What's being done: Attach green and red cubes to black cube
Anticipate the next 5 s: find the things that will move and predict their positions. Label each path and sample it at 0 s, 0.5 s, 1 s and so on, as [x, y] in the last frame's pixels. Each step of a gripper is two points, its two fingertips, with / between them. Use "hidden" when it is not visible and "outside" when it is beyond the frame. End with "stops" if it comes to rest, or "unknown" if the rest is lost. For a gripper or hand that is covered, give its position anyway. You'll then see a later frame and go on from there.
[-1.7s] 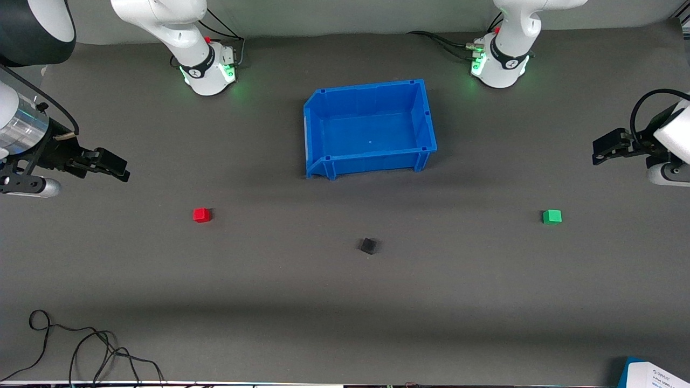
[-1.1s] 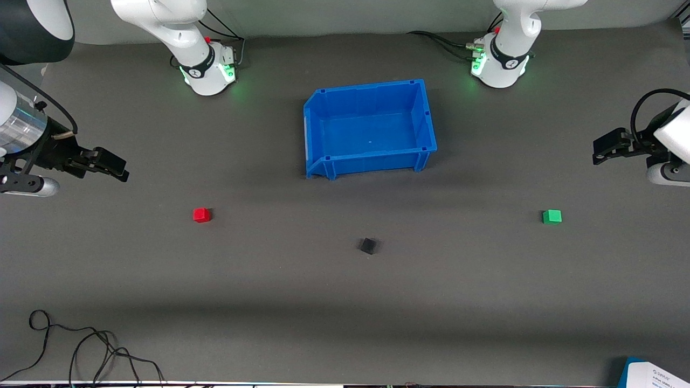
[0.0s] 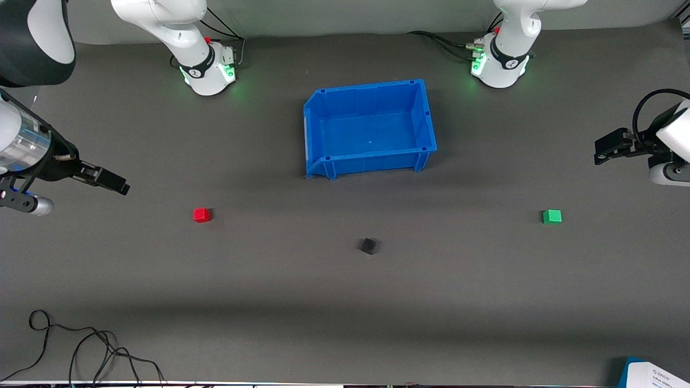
red cube: [202, 216] [202, 216] [202, 216] [202, 216] [202, 216] [201, 216] [199, 216] [198, 215] [203, 222] [235, 241] [292, 251]
robot's left gripper: [598, 161]/[648, 164] [598, 161]/[648, 164] [598, 161]/[648, 164] [601, 161]/[651, 164] [622, 169]/[670, 163] [654, 183]/[688, 159] [656, 212]/[668, 180] [616, 232]/[614, 200] [576, 238]/[573, 209] [567, 235]/[566, 206] [562, 230]/[560, 203]
robot's right gripper: [93, 180]/[127, 192] [131, 177]/[154, 204] [159, 181]/[172, 213] [184, 191]/[189, 221] [194, 192]/[200, 219] [196, 198]/[202, 223] [196, 204]/[200, 225] [196, 210]/[198, 221] [193, 214]/[196, 225] [233, 238]/[234, 251] [292, 245]/[291, 258]

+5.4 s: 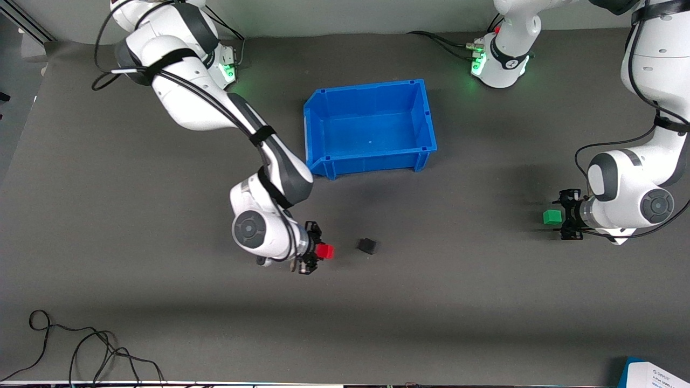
red cube: [325, 251] [341, 246] [349, 244] [354, 244] stops
green cube: [552, 217] [552, 217] [551, 228] [538, 240] [498, 243] [462, 242] [434, 246] [418, 249] [404, 248] [393, 244] [383, 241]
robot's left gripper: [556, 229]/[555, 204] [553, 223]/[552, 212] [565, 234]/[563, 222] [536, 250]/[534, 238] [498, 251]/[497, 238] [459, 248]/[458, 235] [438, 255]/[437, 242] [420, 259]/[419, 247] [404, 256]/[404, 244] [390, 251]/[390, 240] [382, 249]/[383, 238]
robot's right gripper: [324, 245]/[322, 258] [341, 239]/[339, 251] [347, 242]/[344, 254] [352, 238]/[351, 250] stops

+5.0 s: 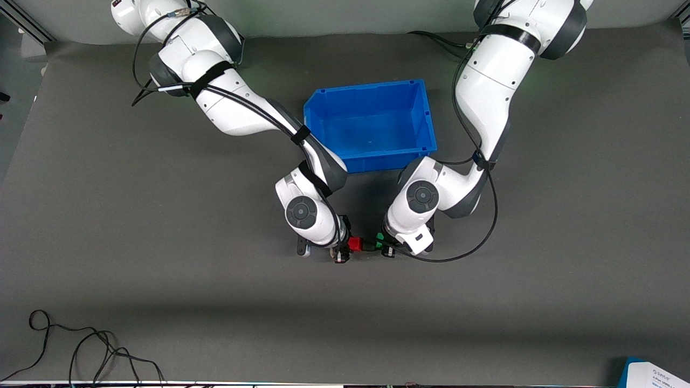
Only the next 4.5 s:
robot's left gripper: [383, 249]/[383, 238] [385, 256]/[386, 243] [391, 269]/[393, 241] [438, 293]/[439, 261] [504, 283]/[510, 248] [583, 247]/[600, 212] [642, 182]/[678, 155] [646, 165]/outside [627, 163]/[674, 155] [613, 159]/[661, 156]
robot's right gripper: [352, 239]/[351, 251] [352, 239]/[351, 251] [352, 239]/[351, 251] [349, 234]/[348, 262] [340, 235]/[342, 265] [309, 219]/[314, 252] [244, 193]/[259, 223] [157, 177]/[186, 197] [103, 168]/[137, 178] [90, 171]/[129, 176]

